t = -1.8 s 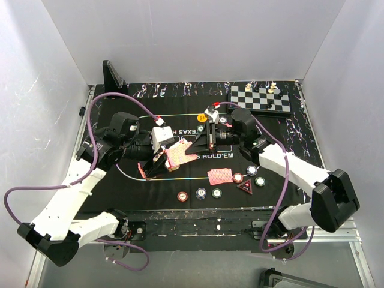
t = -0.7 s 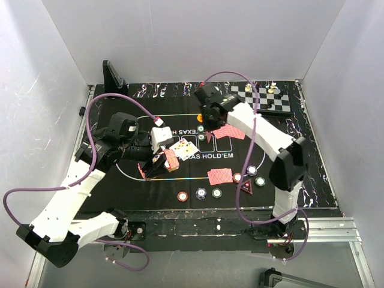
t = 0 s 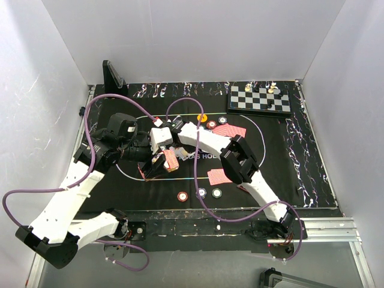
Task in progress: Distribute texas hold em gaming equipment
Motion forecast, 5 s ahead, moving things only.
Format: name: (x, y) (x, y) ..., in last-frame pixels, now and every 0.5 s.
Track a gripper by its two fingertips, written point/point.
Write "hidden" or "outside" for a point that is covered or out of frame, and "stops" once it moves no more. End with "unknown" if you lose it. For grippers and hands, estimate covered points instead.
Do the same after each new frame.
red-backed playing card: (189, 152) (194, 153) (197, 154) stops
right gripper: (182, 148)/(184, 150) (183, 152)/(188, 155) (182, 155)/(191, 155) (182, 149)/(195, 147) (182, 142)/(196, 143) (176, 148)/(186, 152) (170, 154)/(176, 160) stops

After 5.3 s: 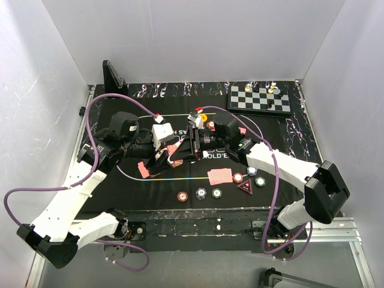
red-backed playing card: (175, 154) (177, 153) (178, 152) (178, 153) (180, 153) (181, 152) (187, 150) (198, 145) (208, 143) (208, 149) (209, 150)
right gripper: (170, 158)/(173, 160) (176, 156)/(178, 158) (181, 154)/(182, 156) (181, 151)/(187, 155) (179, 150)/(188, 155) (181, 152)/(184, 154) (186, 151)/(187, 153) (196, 147)/(197, 149) (206, 144)/(207, 145) (207, 149)/(209, 151) (208, 150)/(213, 151)

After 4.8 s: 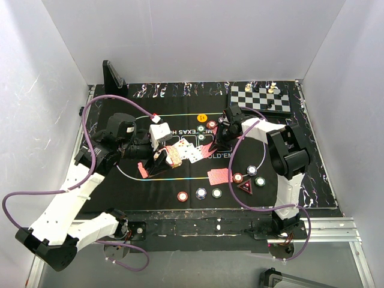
right gripper: (208, 150)/(210, 151) (207, 149)/(220, 151) (216, 151)/(230, 152) (201, 137)/(216, 142) (178, 146)/(193, 153) (169, 152)/(181, 158) (172, 155)/(178, 159) (177, 156)/(179, 158) (182, 152)/(186, 155) (175, 150)/(195, 158) (171, 155)/(187, 158)

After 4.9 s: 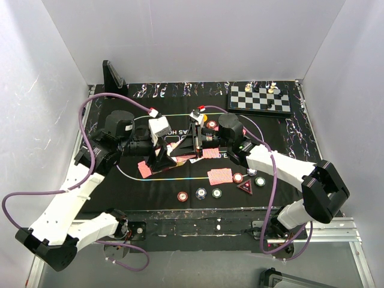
red-backed playing card: (183, 154) (183, 155) (182, 155) (182, 155) (182, 155) (182, 155) (185, 153) (186, 152) (188, 152) (192, 150) (203, 142)
right gripper: (170, 154)/(188, 158) (172, 157)/(179, 158) (170, 156)/(178, 158) (168, 156)/(178, 158) (174, 155)/(179, 157) (177, 157)/(179, 158) (183, 154)/(185, 155) (184, 154)/(185, 156) (187, 153)/(188, 155) (191, 151)/(193, 153) (203, 143)/(204, 145)

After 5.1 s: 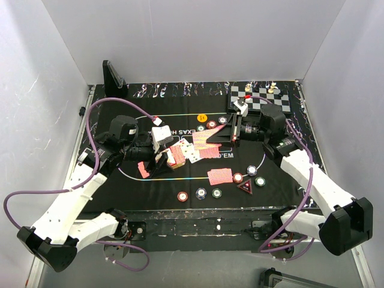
red-backed playing card: (206, 139) (211, 137) (209, 145) (208, 149) (208, 151) stops
right gripper: (206, 140)/(208, 142) (209, 138)/(211, 140) (210, 145)/(211, 146) (210, 148)/(212, 149) (212, 153)/(215, 153) (210, 152)/(221, 154) (212, 152)/(227, 154) (197, 151)/(213, 153) (196, 153)/(211, 155) (197, 157)/(213, 158) (197, 150)/(212, 152)

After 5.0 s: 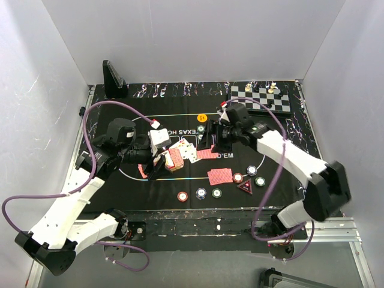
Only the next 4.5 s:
red playing card box: (174, 159) (176, 160) (176, 159) (174, 159) (174, 159) (174, 160) (175, 159) (171, 171) (168, 181) (157, 188)
left gripper: (170, 172)/(166, 152) (171, 173)/(168, 153) (171, 172)/(169, 152) (171, 171)/(168, 152) (170, 171)/(167, 152) (170, 171)/(167, 152) (170, 171)/(167, 152) (170, 169)/(167, 152) (135, 152)/(147, 142) (129, 151)/(140, 141)
right gripper: (197, 149)/(212, 152) (195, 150)/(212, 152) (185, 153)/(203, 153) (190, 152)/(210, 152) (180, 154)/(193, 158) (169, 153)/(183, 160) (167, 155)/(178, 161) (170, 163)/(178, 167) (168, 175)/(177, 175) (156, 183)/(165, 181)

